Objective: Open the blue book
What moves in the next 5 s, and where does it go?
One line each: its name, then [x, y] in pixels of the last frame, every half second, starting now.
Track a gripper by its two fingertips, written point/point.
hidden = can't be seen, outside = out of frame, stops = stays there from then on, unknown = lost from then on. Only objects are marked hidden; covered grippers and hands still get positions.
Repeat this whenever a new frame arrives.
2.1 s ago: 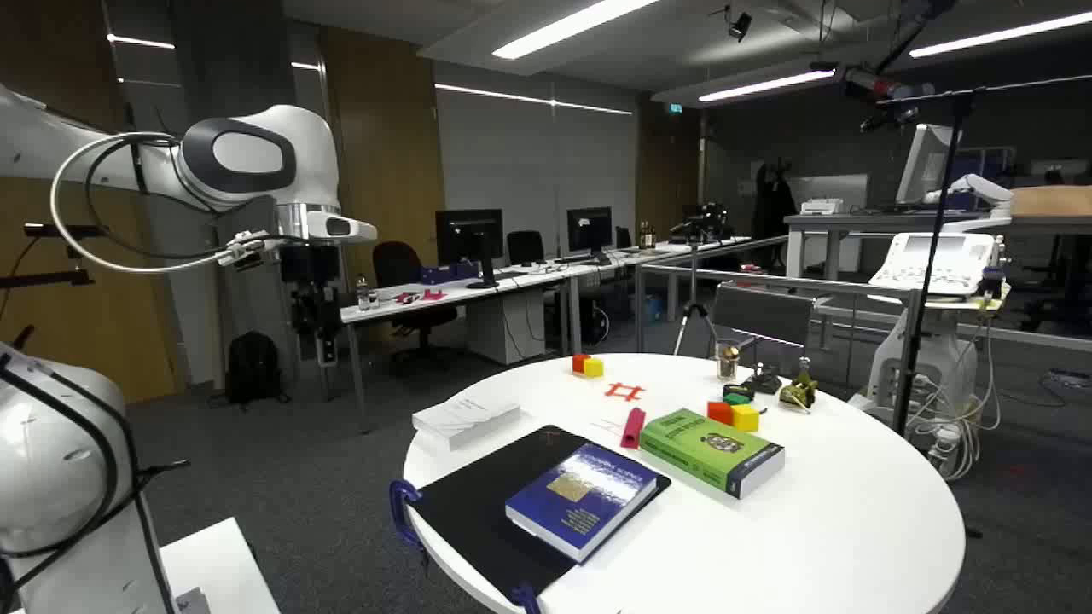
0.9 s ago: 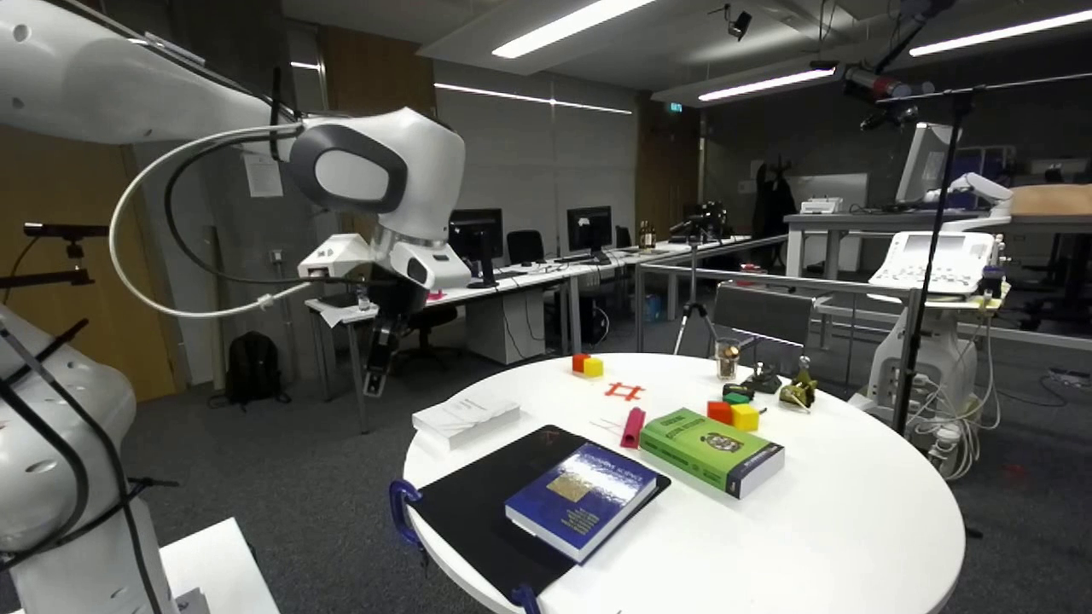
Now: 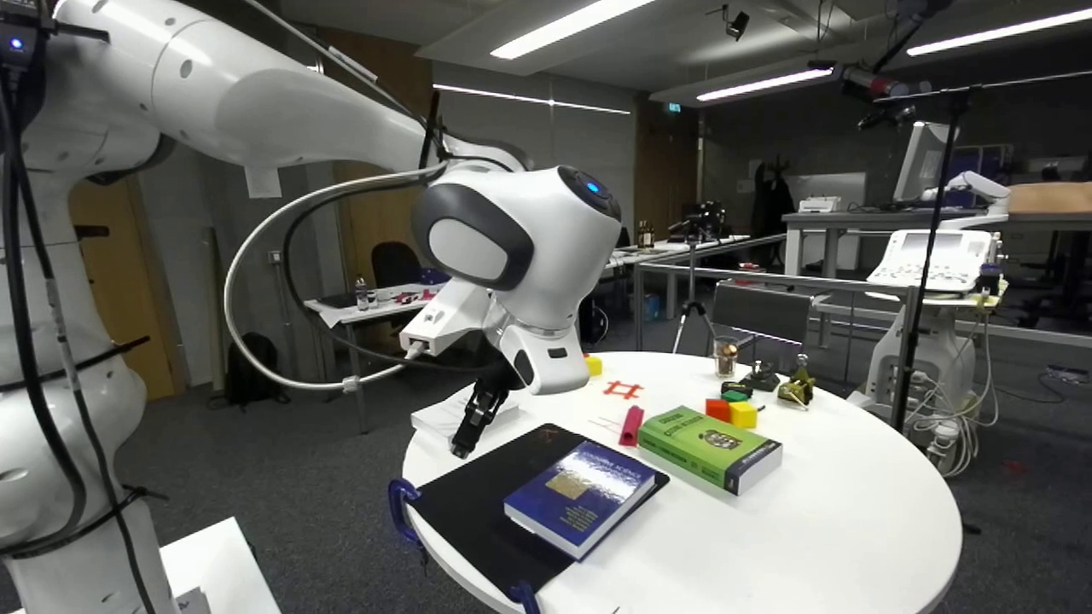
gripper: [460, 457]/[485, 409] [460, 455]/[485, 408] [462, 459]/[487, 412] [495, 464]/[517, 420] [535, 462]/[550, 424] [554, 467]/[569, 428] [575, 479]/[595, 441] [590, 482]/[610, 446] [600, 487]/[622, 454] [605, 504]/[628, 472] [617, 515]/[640, 483]

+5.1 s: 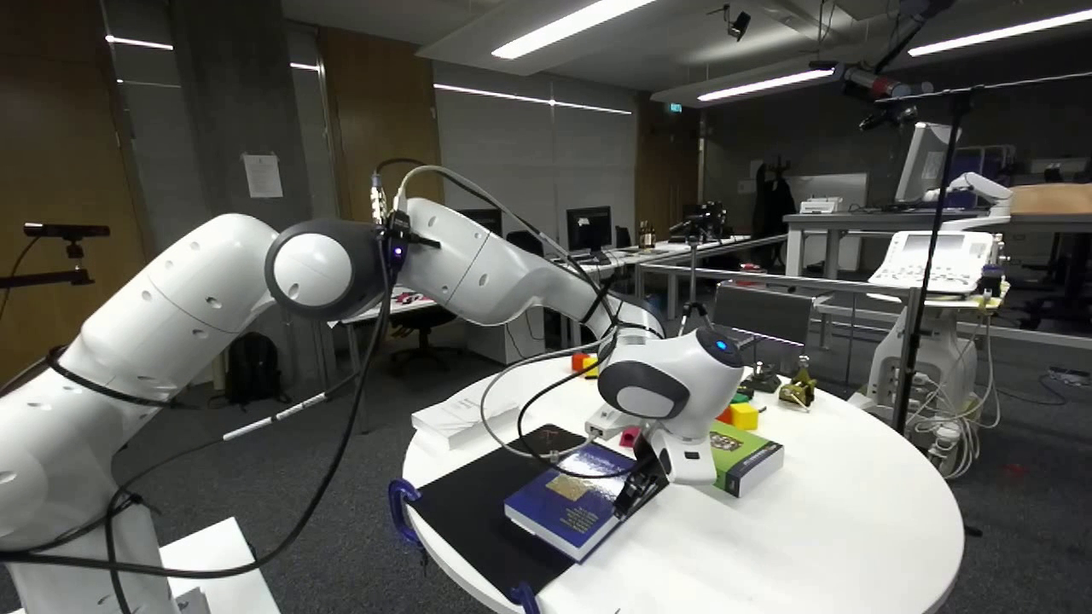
gripper: [619, 518]/[643, 485] [627, 515]/[650, 482] [627, 517]/[650, 484] [627, 519]/[651, 487] [627, 519]/[651, 487] [627, 519]/[652, 487] [627, 519]/[652, 487] [620, 528]/[646, 499] [625, 535]/[653, 507] stops

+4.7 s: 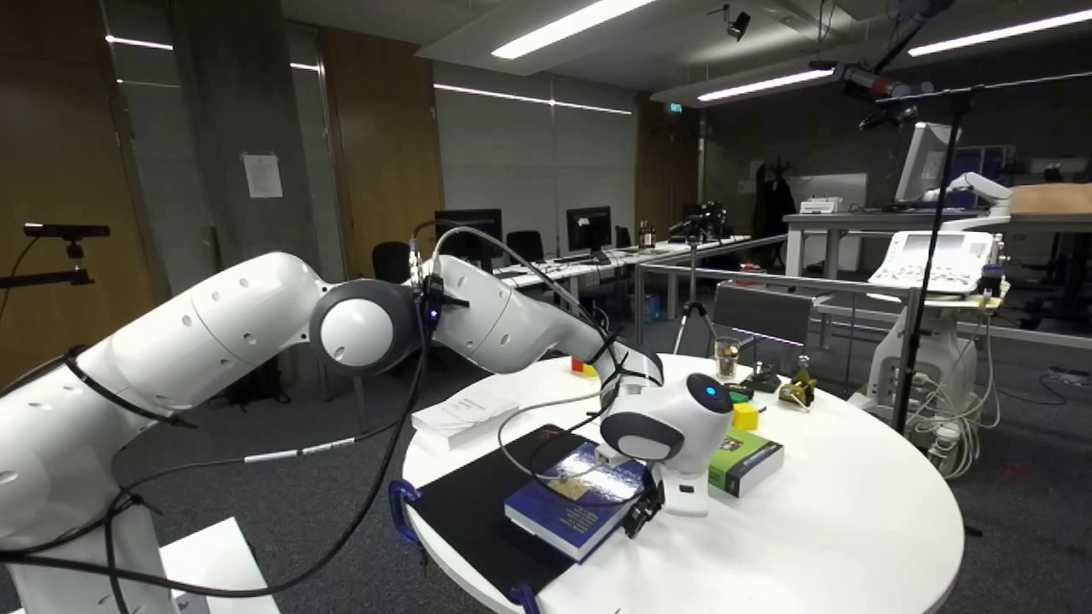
gripper: [632, 537]/[660, 508] [633, 531]/[657, 500] [630, 522]/[652, 491] [627, 519]/[648, 487] [625, 518]/[644, 485] [624, 517]/[642, 483] [615, 514]/[632, 479] [608, 510]/[624, 474] [610, 501]/[627, 465] [614, 472]/[629, 437] [612, 470]/[625, 434]

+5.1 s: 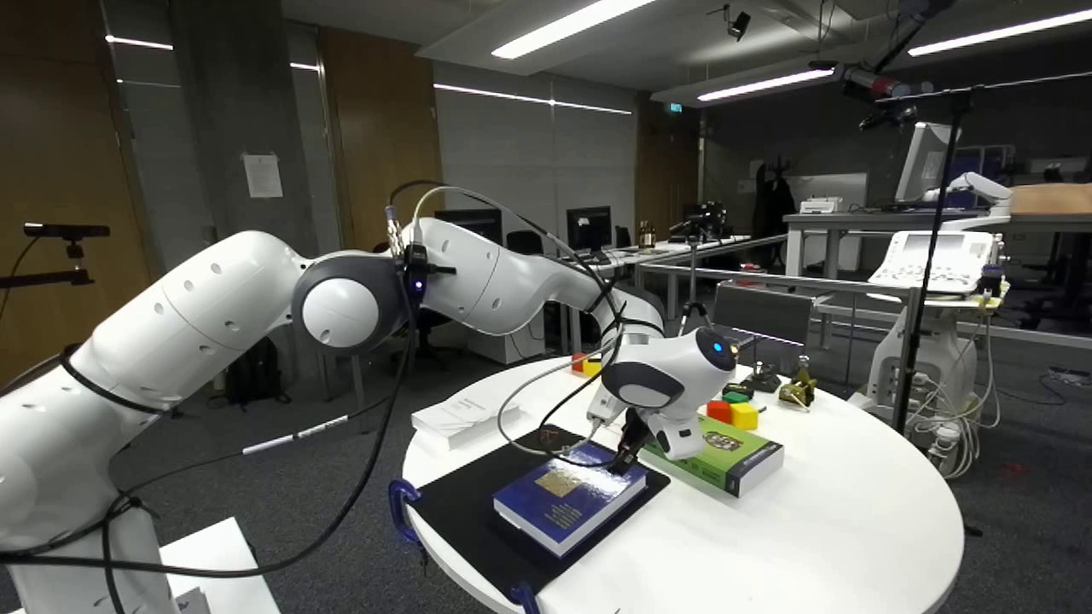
gripper: [612, 472]/[625, 436] [617, 498]/[628, 459] [625, 512]/[635, 472] [624, 510]/[633, 470] [622, 508]/[631, 468] [622, 502]/[631, 462] [622, 499]/[632, 459] [622, 492]/[631, 452] [621, 481]/[628, 441] [617, 460]/[622, 421] [608, 442]/[610, 404]

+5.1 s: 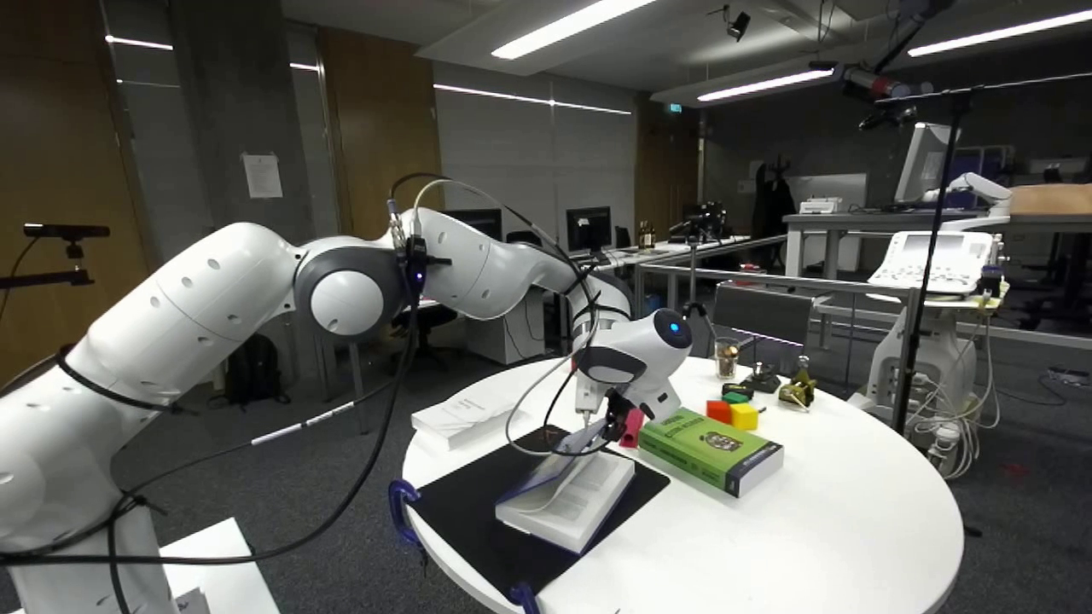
blue book: [563, 489] [563, 488] [560, 480] [554, 476] [548, 479] [543, 482] stops
gripper: [605, 437]/[605, 400] [592, 420]/[590, 383] [576, 400]/[572, 365] [556, 392]/[551, 359] [536, 388]/[528, 358] [520, 388]/[509, 360] [509, 392]/[496, 368] [540, 403]/[525, 384] [548, 398]/[532, 385] [536, 381]/[517, 373] [529, 368]/[507, 362]

